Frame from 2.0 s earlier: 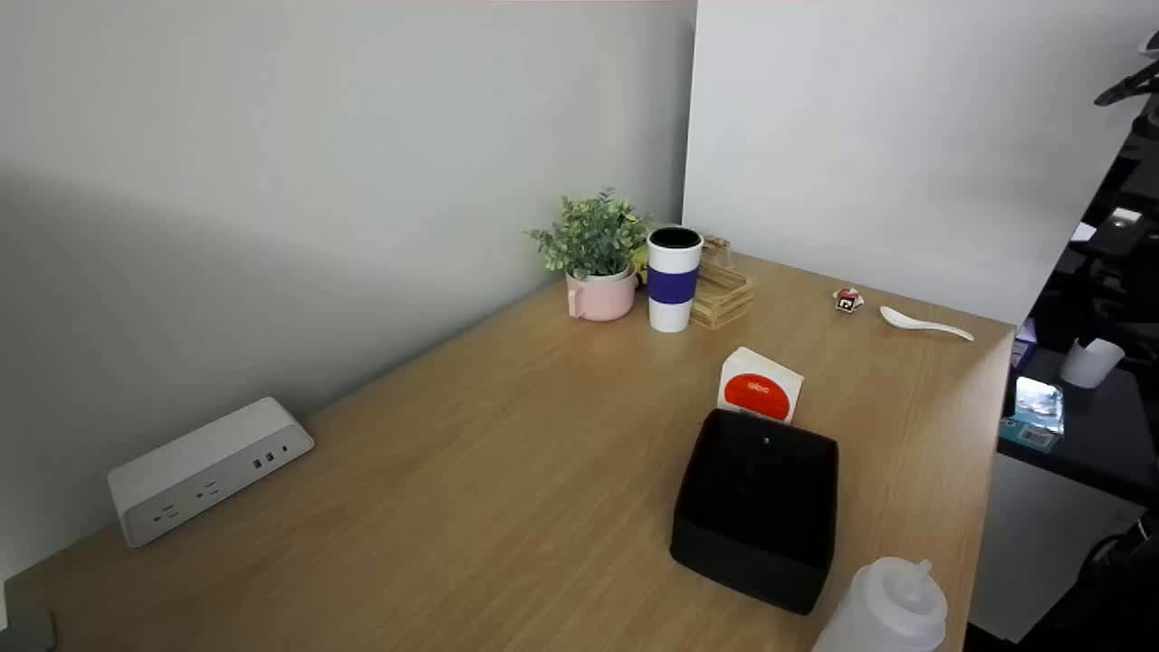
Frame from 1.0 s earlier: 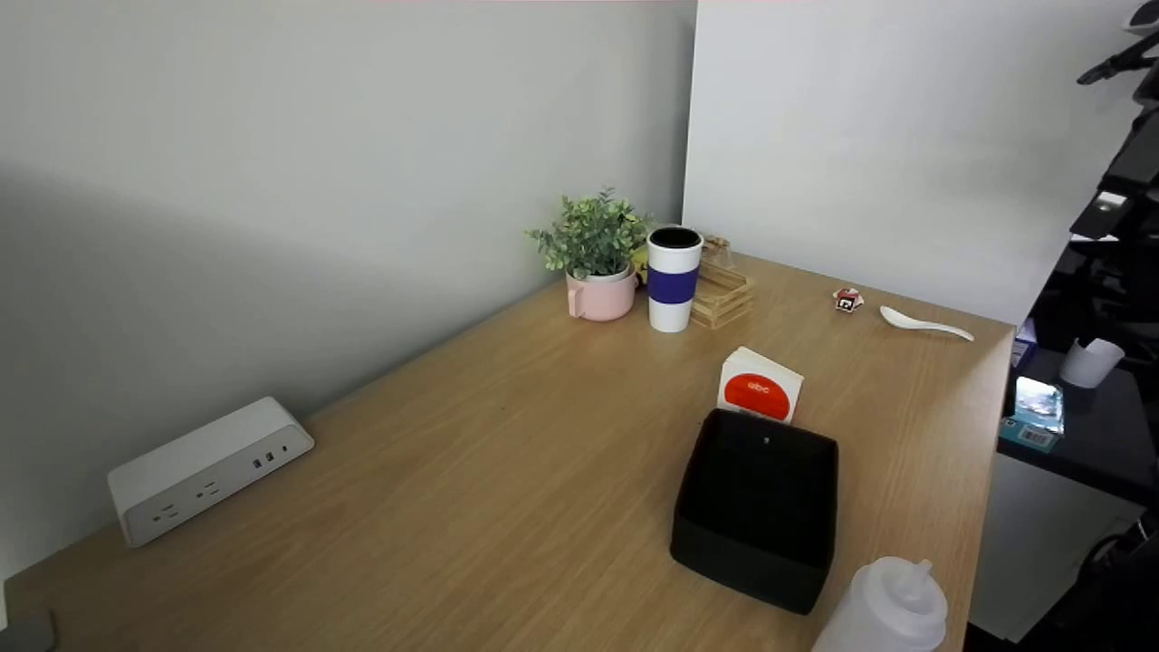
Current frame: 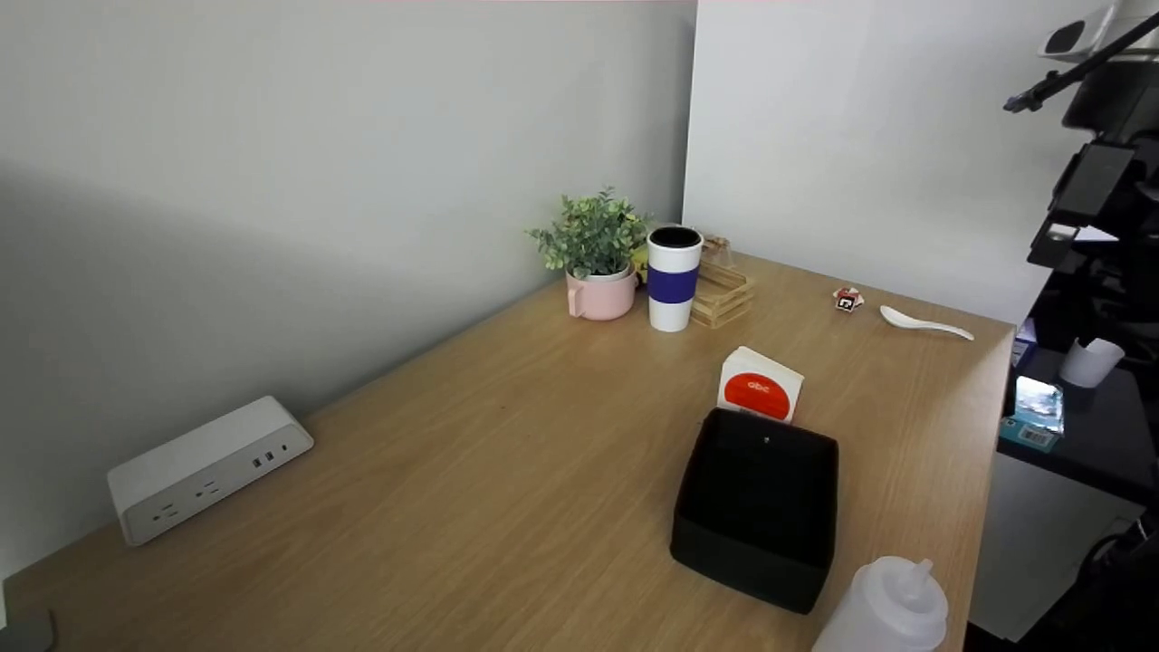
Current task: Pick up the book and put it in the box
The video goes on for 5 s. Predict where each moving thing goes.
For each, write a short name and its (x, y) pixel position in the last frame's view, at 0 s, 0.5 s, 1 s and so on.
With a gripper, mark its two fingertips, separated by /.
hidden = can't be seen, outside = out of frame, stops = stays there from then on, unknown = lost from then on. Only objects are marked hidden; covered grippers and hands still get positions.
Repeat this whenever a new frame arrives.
gripper: (1042, 251)/(1043, 266) (1016, 256)/(1021, 275) (989, 257)/(1000, 279) (953, 256)/(967, 281) (916, 257)/(929, 279) (884, 263)/(898, 284) (848, 285)/(857, 307) (824, 289)/(823, 309) (821, 288)/(819, 308) (797, 296)/(794, 310) (776, 334)/(765, 355)

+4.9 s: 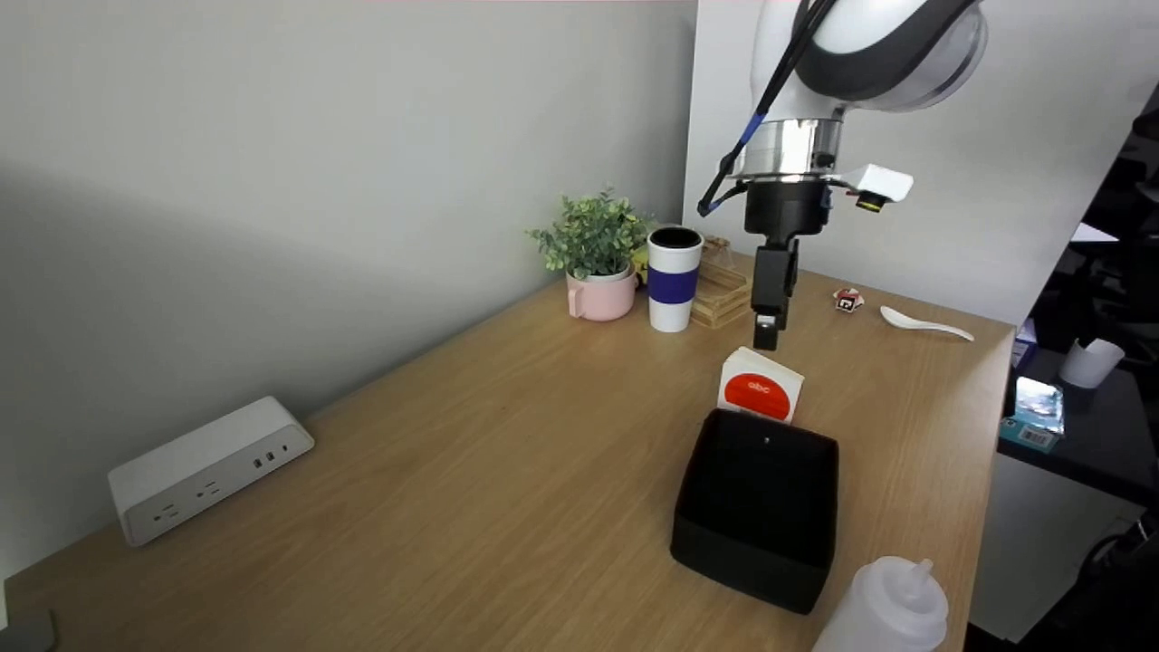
gripper: (775, 330)/(767, 349) (780, 341)/(760, 368) (767, 347)/(747, 374) (748, 360)/(729, 385) (756, 356)/(736, 377) (764, 359)/(754, 369) (775, 349)/(752, 371) (790, 349)/(764, 374) (791, 361)/(765, 386) (783, 361)/(758, 384) (777, 371)/(766, 381)

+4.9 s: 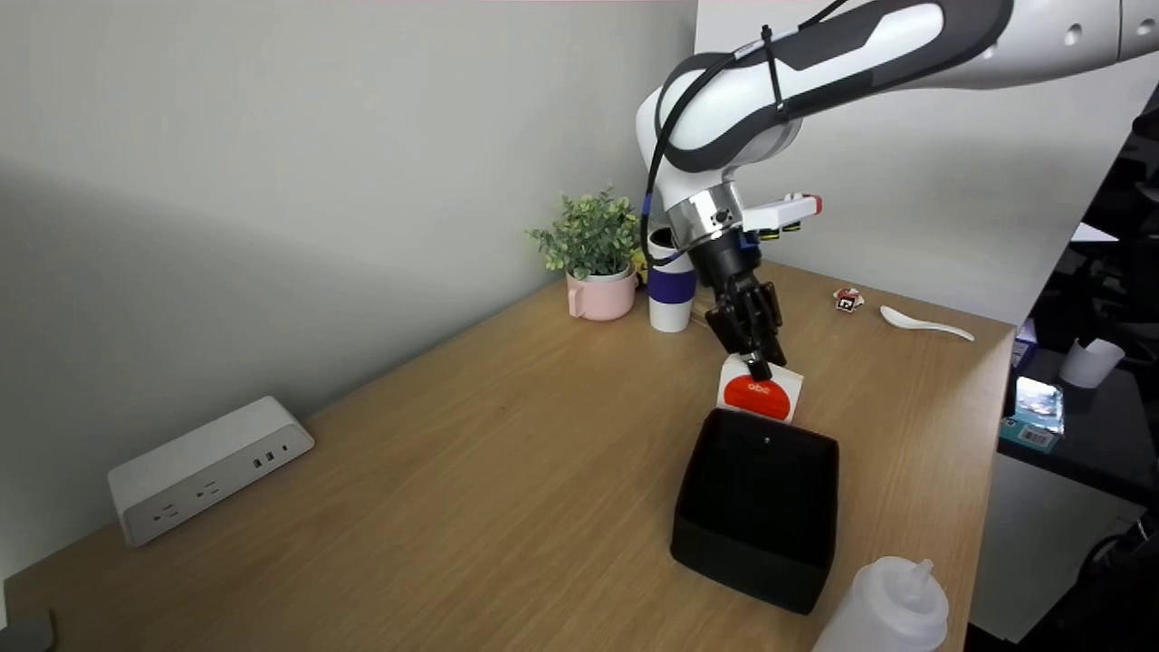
small white and red abc book: (757, 395) (755, 393) (751, 389) (741, 363) (751, 340) (780, 371) (804, 398) (803, 405) (798, 413) (782, 420) (774, 423)
gripper: (778, 370)/(765, 382) (772, 372)/(769, 376) (769, 368)/(766, 371) (757, 337)/(753, 340) (772, 313)/(766, 317) (803, 338)/(799, 342) (827, 363)/(826, 368) (831, 367)/(831, 372) (812, 374)/(812, 379) (797, 380)/(797, 385) (789, 382)/(789, 387)

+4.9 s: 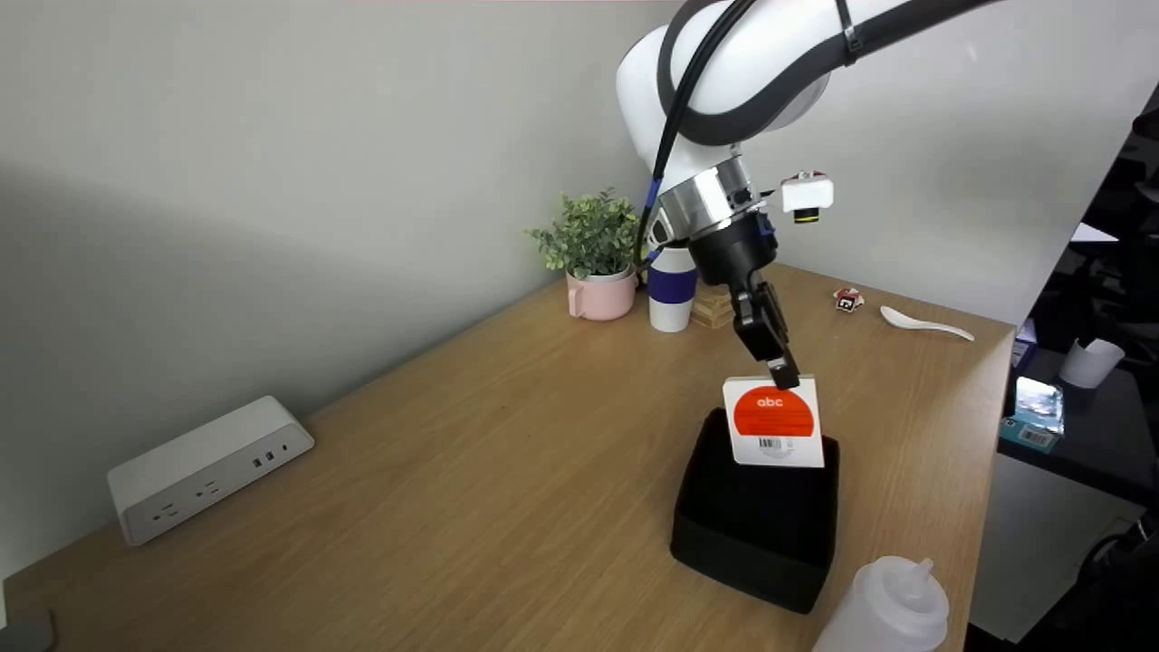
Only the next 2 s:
gripper: (790, 383)/(790, 388) (786, 373)/(785, 389) (777, 354)/(774, 385) (773, 323)/(764, 354) (787, 303)/(776, 335)

